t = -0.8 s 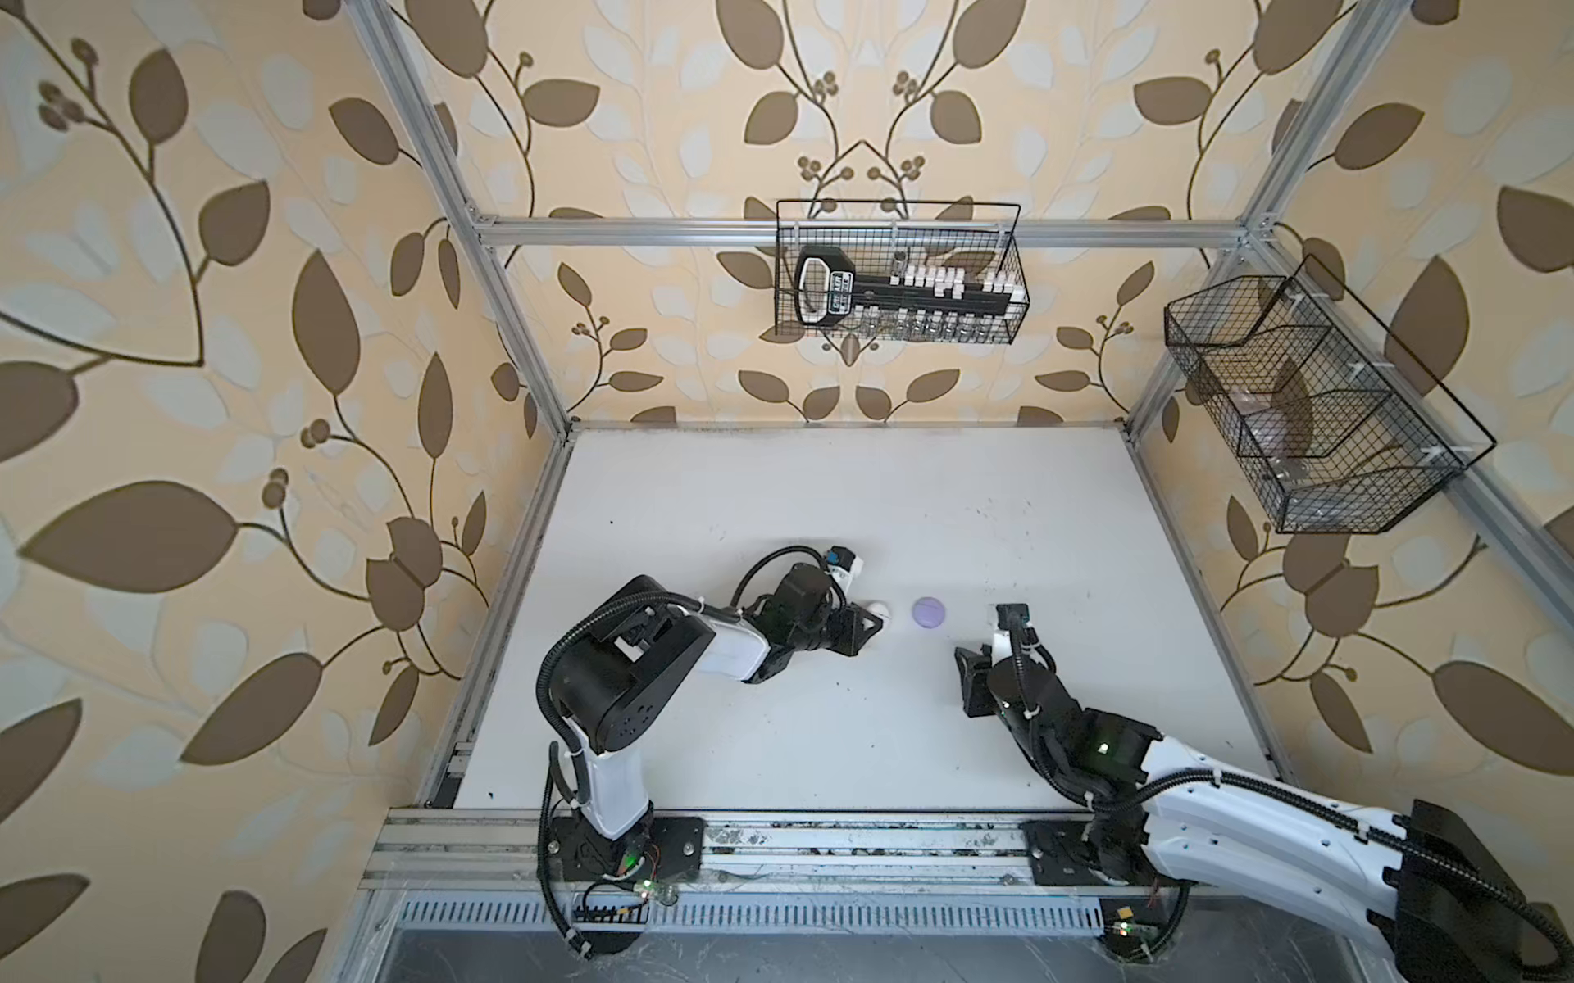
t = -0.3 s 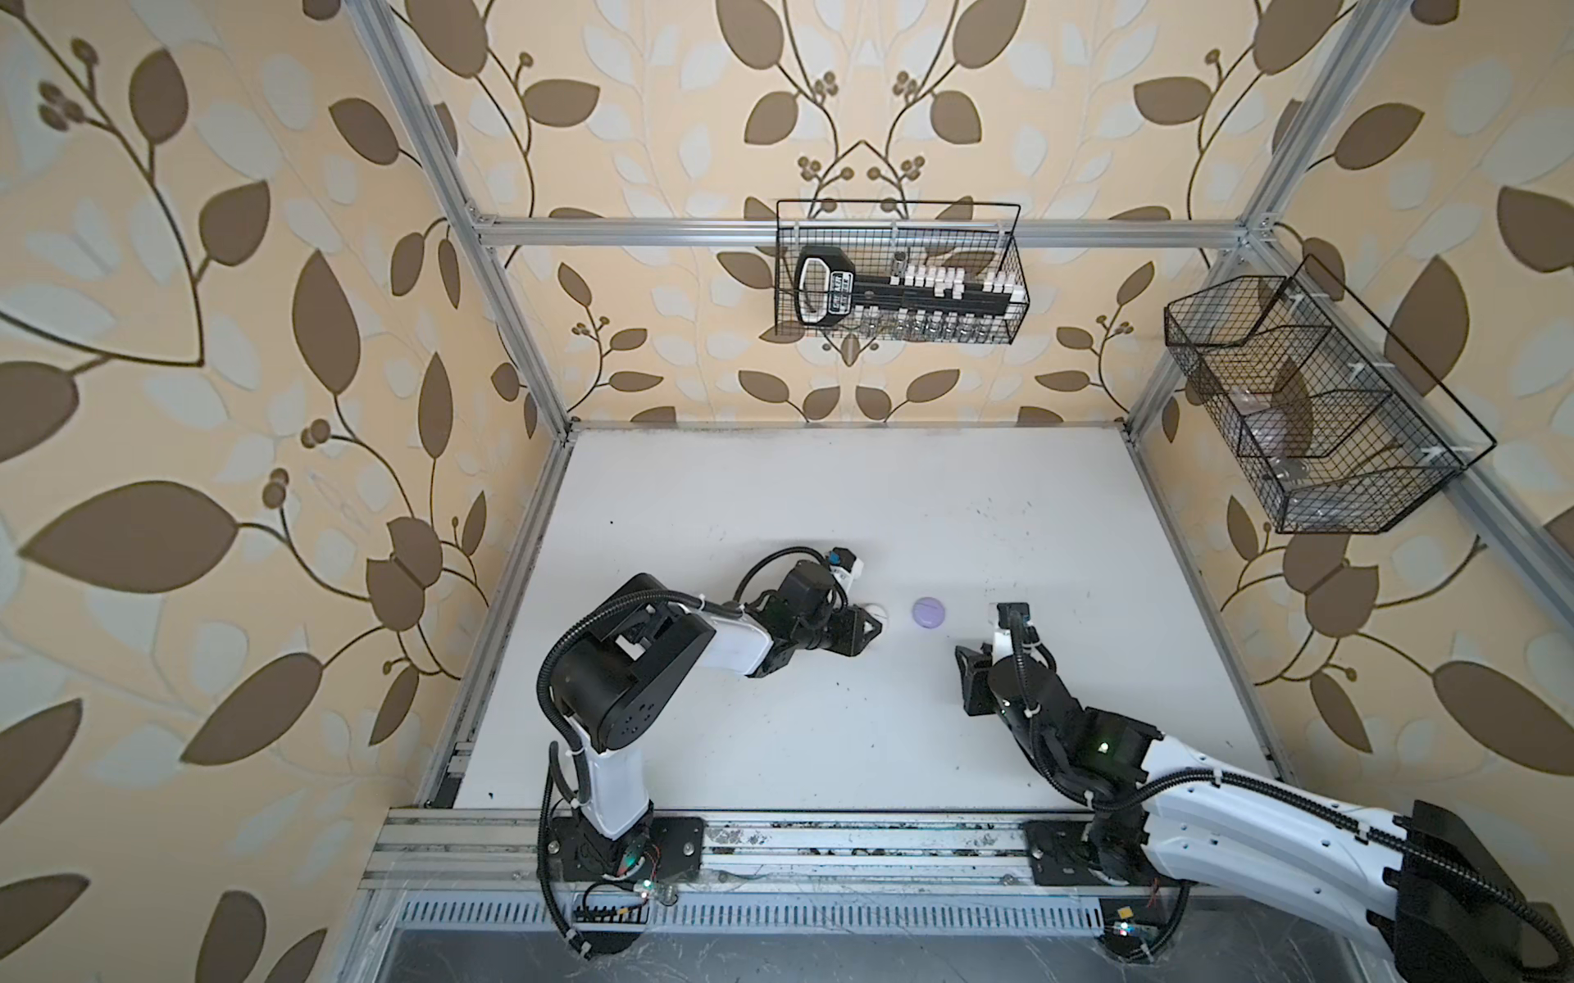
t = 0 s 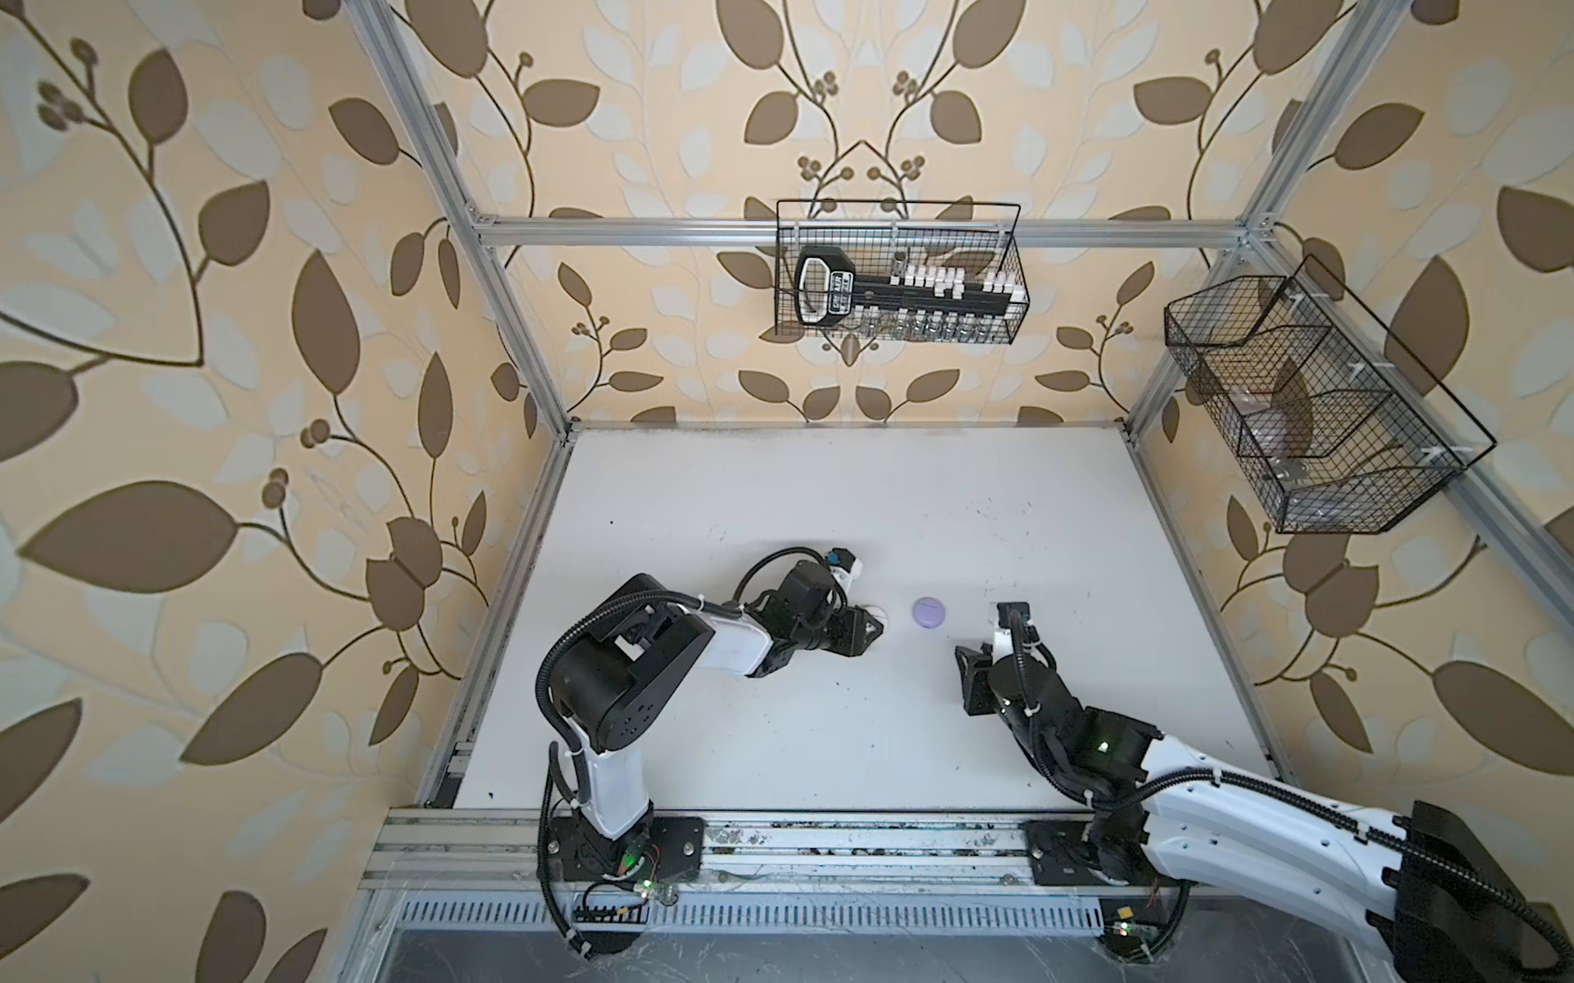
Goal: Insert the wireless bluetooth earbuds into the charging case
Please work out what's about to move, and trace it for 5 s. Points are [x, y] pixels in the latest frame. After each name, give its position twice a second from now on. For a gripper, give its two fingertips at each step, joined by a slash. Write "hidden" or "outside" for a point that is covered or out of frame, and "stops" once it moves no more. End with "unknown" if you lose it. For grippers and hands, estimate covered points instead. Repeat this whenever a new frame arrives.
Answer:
left gripper: [883, 629]/[861, 607] [871, 602]/[834, 582] [758, 558]/[686, 561] [688, 564]/[614, 569] [670, 580]/[608, 585] [678, 578]/[620, 582] [685, 573]/[629, 576] stops
right gripper: [957, 646]/[1003, 639] [959, 644]/[1008, 636] [979, 596]/[1041, 596] [1024, 570]/[1090, 581] [1034, 573]/[1102, 583] [1045, 573]/[1110, 584] [1043, 574]/[1108, 584] [1026, 574]/[1097, 580] stops

